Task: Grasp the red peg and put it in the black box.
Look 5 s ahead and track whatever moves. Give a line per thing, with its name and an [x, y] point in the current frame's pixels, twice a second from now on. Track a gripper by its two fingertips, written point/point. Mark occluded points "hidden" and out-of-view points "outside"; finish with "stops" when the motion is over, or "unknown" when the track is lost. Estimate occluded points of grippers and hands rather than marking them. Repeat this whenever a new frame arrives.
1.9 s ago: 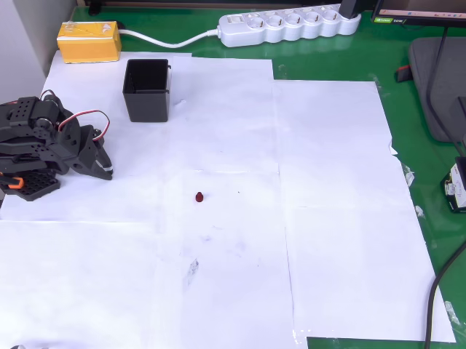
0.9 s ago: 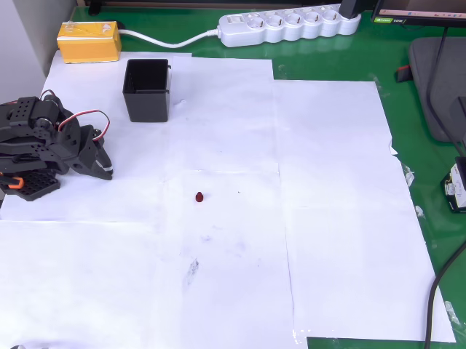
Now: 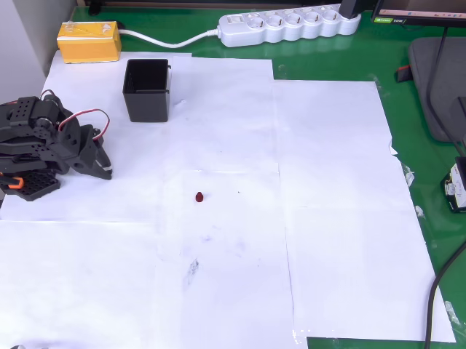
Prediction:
black robot gripper: [111, 179]/[111, 172] [141, 172]/[141, 167] [150, 181]/[150, 175] [160, 190]/[160, 183] [165, 191]/[165, 185] [169, 194]/[169, 189] [173, 197]/[172, 192] [181, 198]/[181, 193] [178, 202]/[178, 197] [180, 202]/[183, 193] [184, 204]/[189, 170]

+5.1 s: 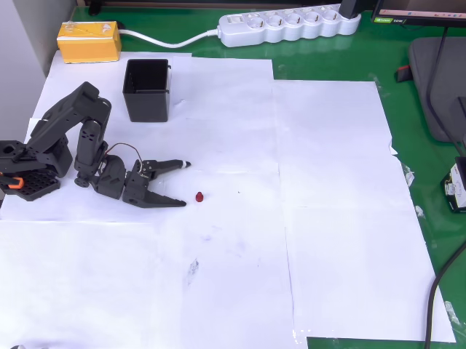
red peg: [199, 197] [199, 197] [199, 197] [199, 197] [199, 197] [199, 198] [198, 200] [202, 195] [218, 175] [214, 147] [173, 97]
black robot gripper: [185, 204]/[190, 164] [193, 205]/[196, 162] [199, 205]/[200, 160] [200, 204]/[200, 157] [201, 204]/[201, 158] [201, 205]/[202, 167] [200, 207]/[203, 197] [204, 203]/[206, 192] [220, 182]/[222, 171] [215, 155]/[218, 144] [170, 105]/[176, 96]

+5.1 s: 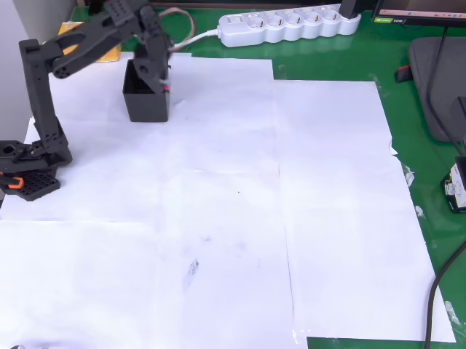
red peg: [165, 87] [152, 68] [154, 92] hidden hidden hidden hidden hidden hidden hidden hidden
black robot gripper: [161, 95]/[167, 86] [146, 74]/[153, 65] [142, 80]/[154, 57] [143, 81]/[149, 69] [137, 104]/[142, 97] [121, 161]/[122, 155] [122, 173]/[122, 167] [118, 174]/[118, 167] [114, 174]/[114, 168] stops

